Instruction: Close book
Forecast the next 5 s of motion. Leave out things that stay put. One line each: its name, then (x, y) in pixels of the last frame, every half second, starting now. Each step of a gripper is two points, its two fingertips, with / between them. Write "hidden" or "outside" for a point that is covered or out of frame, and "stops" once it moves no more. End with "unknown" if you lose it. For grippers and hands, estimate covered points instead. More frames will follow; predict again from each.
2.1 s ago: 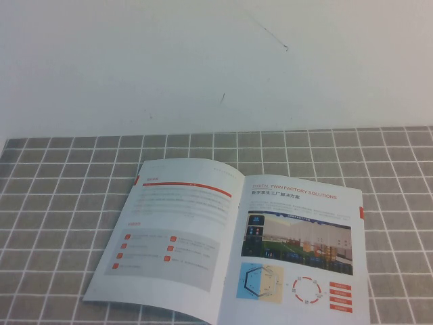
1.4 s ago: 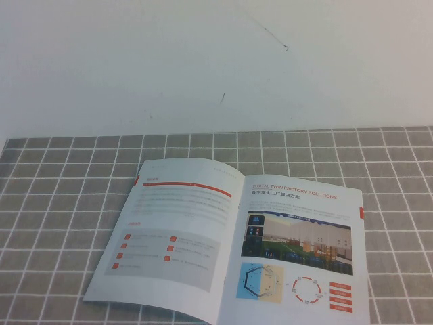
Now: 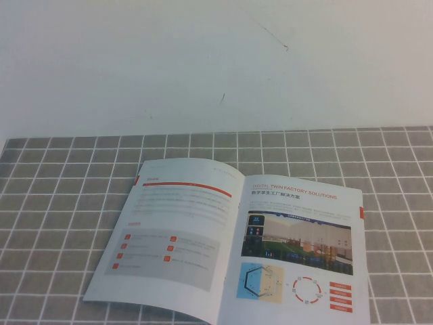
white printed booklet: (233, 245) (233, 245) (233, 245) (233, 245) (232, 245) (246, 244) (264, 243) (281, 244) (294, 250) (302, 253) (302, 253)
left gripper: outside outside (86, 206)/(86, 221) (125, 202)/(123, 215) (129, 201)/(126, 211) (154, 204)/(152, 213) (186, 207)/(184, 216) (208, 200)/(206, 210) (191, 150)/(188, 160) (140, 127)/(137, 139) (60, 142)/(55, 156)
right gripper: outside outside outside (337, 213)/(341, 225) (317, 243)/(320, 253) (312, 248)/(315, 259) (312, 248)/(315, 259) (312, 248)/(315, 259) outside outside outside

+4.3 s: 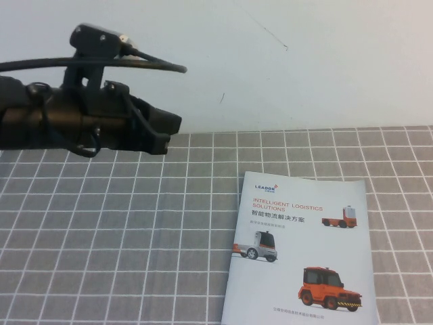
left gripper: (181, 119)/(177, 131) (80, 138)/(76, 152) outside outside outside outside outside outside outside outside outside

